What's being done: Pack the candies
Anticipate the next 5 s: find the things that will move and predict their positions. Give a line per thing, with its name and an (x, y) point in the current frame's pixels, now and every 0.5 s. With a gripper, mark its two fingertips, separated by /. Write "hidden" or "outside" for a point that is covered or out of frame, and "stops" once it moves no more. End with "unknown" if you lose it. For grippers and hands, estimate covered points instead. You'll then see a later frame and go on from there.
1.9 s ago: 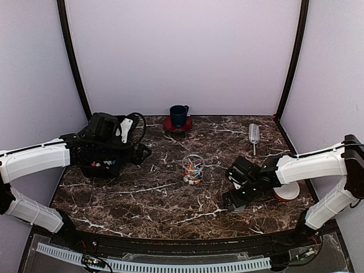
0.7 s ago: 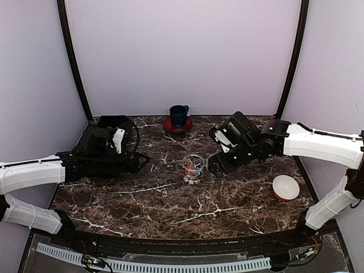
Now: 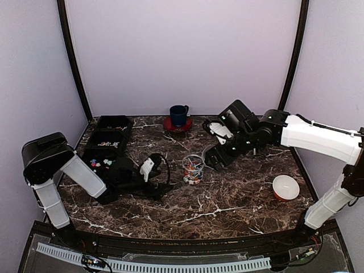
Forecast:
round metal jar lid: (212, 156) (214, 153) (215, 154) (215, 164) (211, 171) (209, 178) (212, 201) (218, 236) (220, 241) stops
clear jar of candies: (193, 169) (196, 170) (200, 174) (206, 184) stops
robot's left gripper: (160, 172)/(173, 187) (183, 169)/(192, 184) (196, 170)/(197, 186) (202, 180)/(198, 199) (203, 179)/(199, 198) (205, 182)/(202, 202) (205, 183)/(202, 202) (205, 184)/(202, 202) (198, 181)/(198, 200) (183, 178)/(187, 196) (175, 178)/(181, 194)
robot's right gripper: (207, 162)/(224, 150) (209, 158)/(226, 145) (211, 159)/(228, 146) (211, 173)/(225, 158) (207, 184)/(217, 165) (208, 187)/(217, 167) (204, 189)/(213, 169) (206, 189)/(216, 167) (217, 218)/(223, 195) (213, 230)/(220, 209) (216, 233)/(220, 217)

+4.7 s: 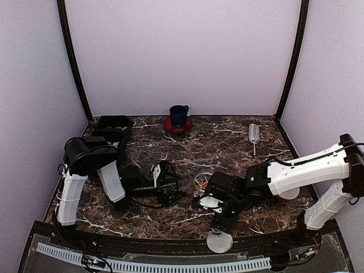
round metal jar lid: (220, 241) (219, 240) (217, 239) (216, 216) (216, 178) (214, 166) (206, 186) (204, 195) (204, 201) (204, 203) (203, 206)
robot's left gripper: (180, 177)/(185, 194) (173, 177)/(180, 193) (172, 176)/(180, 192) (179, 178)/(186, 193) (178, 166)/(189, 182) (177, 160)/(186, 188) (185, 166)/(189, 192) (191, 180)/(191, 199) (194, 195)/(192, 209) (198, 199)/(196, 211) (198, 202)/(197, 208)
robot's right gripper: (214, 230)/(220, 210) (217, 234)/(220, 221) (218, 228)/(218, 228) (213, 210)/(213, 210) (224, 164)/(224, 164) (223, 155)/(223, 155) (212, 176)/(212, 176) (209, 185)/(209, 185) (209, 190)/(209, 190) (208, 193)/(208, 193) (206, 196)/(206, 196)

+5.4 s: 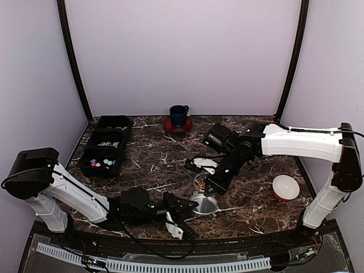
round metal jar lid: (203, 204) (206, 200) (209, 184) (207, 165) (206, 149) (208, 151) (209, 151) (209, 151) (210, 151) (209, 151) (213, 150)
robot's left gripper: (198, 204)/(197, 207) (200, 200)/(200, 204) (208, 182)/(209, 186) (204, 160)/(206, 163) (201, 154)/(204, 155) (203, 156)/(205, 157) (204, 156)/(207, 158) (204, 155)/(207, 156) (205, 155)/(207, 157) (204, 154)/(207, 156) (184, 143)/(201, 155)
robot's right gripper: (206, 195)/(206, 195) (209, 177)/(216, 164) (227, 160)/(239, 141) (230, 166)/(245, 139) (215, 169)/(230, 141) (206, 172)/(220, 144) (204, 172)/(218, 144) (204, 168)/(219, 141) (203, 166)/(217, 142) (203, 165)/(216, 141) (208, 161)/(222, 139)

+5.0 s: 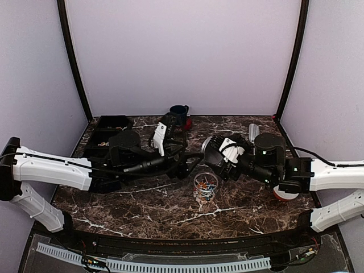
round metal jar lid: (212, 150) (220, 144) (223, 143) (222, 143) (217, 155) (214, 161) (211, 172) (207, 183) (206, 189) stops
clear jar of candies: (205, 187) (205, 187) (205, 187) (206, 187) (206, 187) (207, 188) (206, 191) (206, 193) stops
robot's left gripper: (186, 144)/(203, 155) (167, 167)/(182, 184) (189, 183)/(196, 203) (195, 185)/(201, 205) (197, 185)/(203, 205) (201, 184)/(206, 202) (202, 189)/(204, 207) (202, 192)/(203, 210) stops
robot's right gripper: (207, 162)/(221, 139) (215, 155)/(229, 134) (217, 156)/(232, 135) (216, 155)/(229, 134) (214, 166)/(224, 144) (213, 173)/(221, 150) (212, 187)/(217, 165) (210, 198)/(213, 177) (208, 199)/(211, 179) (208, 201)/(211, 182) (209, 202)/(212, 183)

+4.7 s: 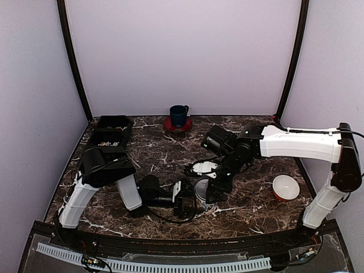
round metal jar lid: (205, 191) (205, 190) (205, 189) (202, 184) (212, 187) (231, 197) (237, 201) (242, 204) (246, 207) stops
clear jar of candies: (205, 195) (205, 194) (205, 194) (203, 190) (202, 187) (202, 184) (201, 178) (200, 171) (199, 166) (198, 163) (198, 163)
robot's left gripper: (202, 194)/(202, 211) (202, 193)/(202, 210) (201, 192)/(202, 208) (196, 187)/(201, 202) (195, 185)/(201, 200) (195, 185)/(201, 200) (191, 180)/(201, 200) (184, 175)/(197, 192) (179, 165)/(196, 178) (166, 165)/(184, 177) (165, 166)/(184, 179)
robot's right gripper: (208, 201)/(211, 182) (208, 202)/(212, 184) (206, 201)/(211, 182) (201, 195)/(210, 177) (199, 193)/(211, 174) (200, 193)/(212, 173) (210, 178)/(226, 160) (229, 188)/(249, 181) (233, 196)/(248, 193) (226, 211)/(238, 206) (233, 212)/(239, 209)

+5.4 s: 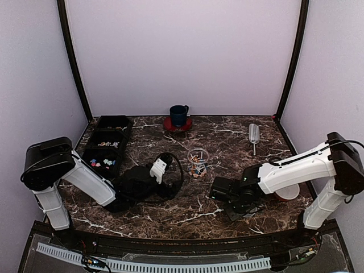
round metal jar lid: (246, 209) (234, 201) (215, 194) (211, 203) (212, 209) (211, 212) (212, 216) (227, 206) (225, 198) (225, 201) (225, 201)
robot's left gripper: (164, 166)/(183, 180) (170, 168)/(183, 189) (190, 178)/(189, 206) (203, 198)/(199, 212) (203, 202)/(200, 213) (204, 207)/(201, 213) (205, 212)/(203, 216) (222, 200)/(223, 203) (217, 189)/(222, 192) (211, 186)/(221, 193) (196, 159)/(211, 172)
robot's right gripper: (236, 211)/(236, 211) (222, 200)/(222, 200) (212, 203)/(212, 203) (209, 212)/(209, 212) (210, 213)/(210, 213) (210, 216)/(210, 216) (213, 210)/(217, 196) (232, 167)/(249, 153) (238, 165)/(257, 152) (234, 172)/(253, 159) (225, 189)/(244, 179)

